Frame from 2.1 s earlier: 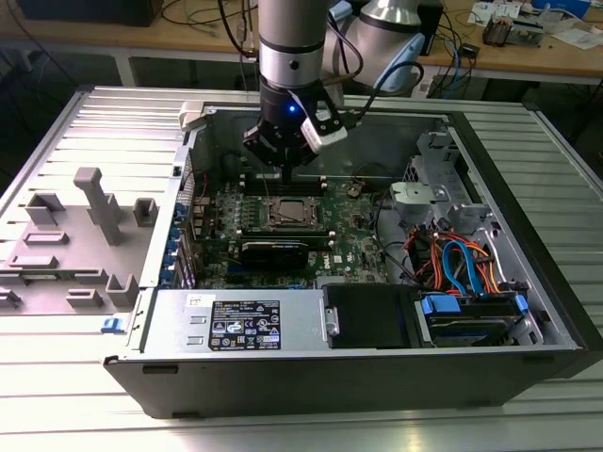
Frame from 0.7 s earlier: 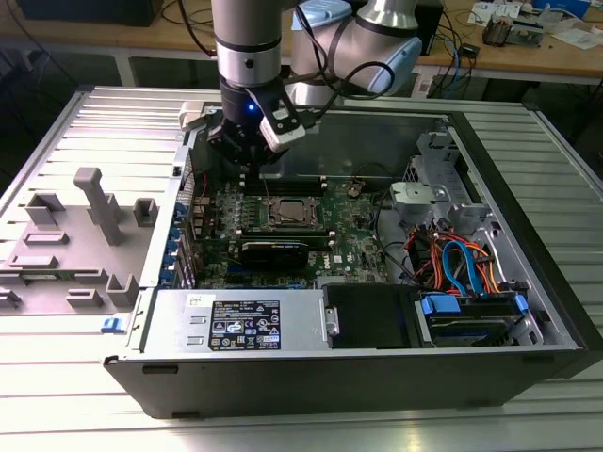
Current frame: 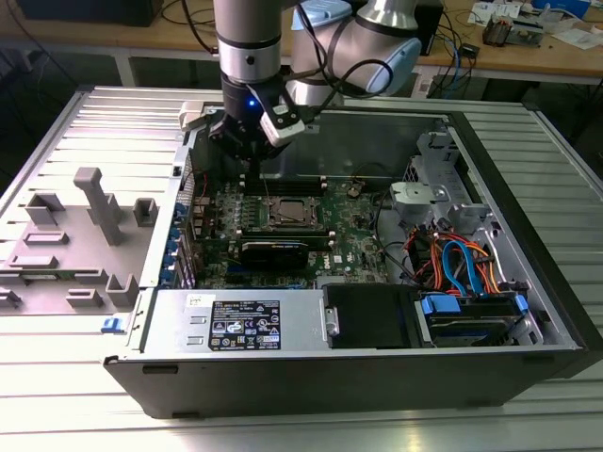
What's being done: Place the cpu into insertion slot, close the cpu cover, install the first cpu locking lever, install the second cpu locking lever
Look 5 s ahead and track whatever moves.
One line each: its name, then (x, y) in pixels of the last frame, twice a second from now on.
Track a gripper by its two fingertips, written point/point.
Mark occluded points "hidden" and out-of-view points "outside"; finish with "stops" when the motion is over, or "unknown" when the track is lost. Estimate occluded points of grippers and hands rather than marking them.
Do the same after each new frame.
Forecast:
first metal CPU locking lever: (265, 184) (267, 183) (272, 184) (284, 187) stops
gripper: (255, 175)/(254, 175) (258, 174)/(258, 174) (267, 175)/(266, 175) (270, 176)/(270, 176) (271, 177)/(270, 177) (271, 178)/(270, 178) (271, 179)/(270, 179) (271, 179)/(270, 179) (272, 181)/(272, 181) stops

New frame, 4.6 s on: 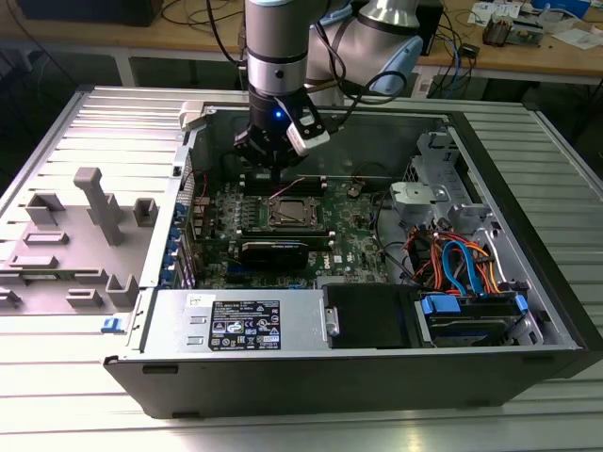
gripper: (274, 182)/(274, 182) (275, 183)/(275, 183) (275, 183)/(275, 183) (276, 185)/(276, 185) (277, 187)/(276, 187) (279, 187)/(279, 187) (280, 187)/(279, 187) (281, 187)/(281, 187) (284, 187)/(284, 187) (289, 188)/(289, 188) (292, 189)/(292, 189)

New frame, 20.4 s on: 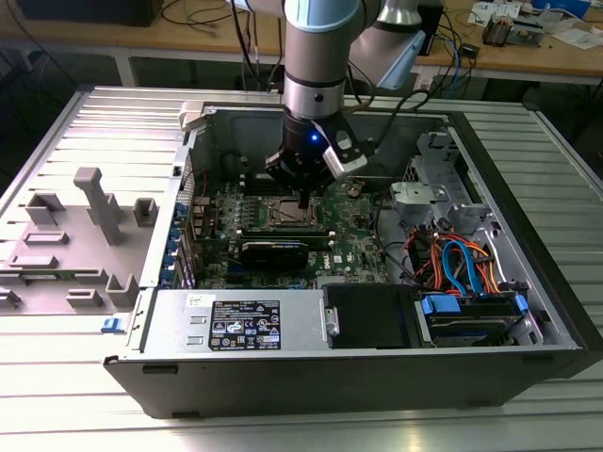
gripper: (303, 205)/(303, 205) (303, 201)/(303, 201) (303, 205)/(303, 205) (304, 207)/(303, 207) (304, 212)/(303, 212) (302, 216)/(302, 217) (291, 217)/(291, 217) (287, 218)/(287, 218) (285, 220)/(284, 220) stops

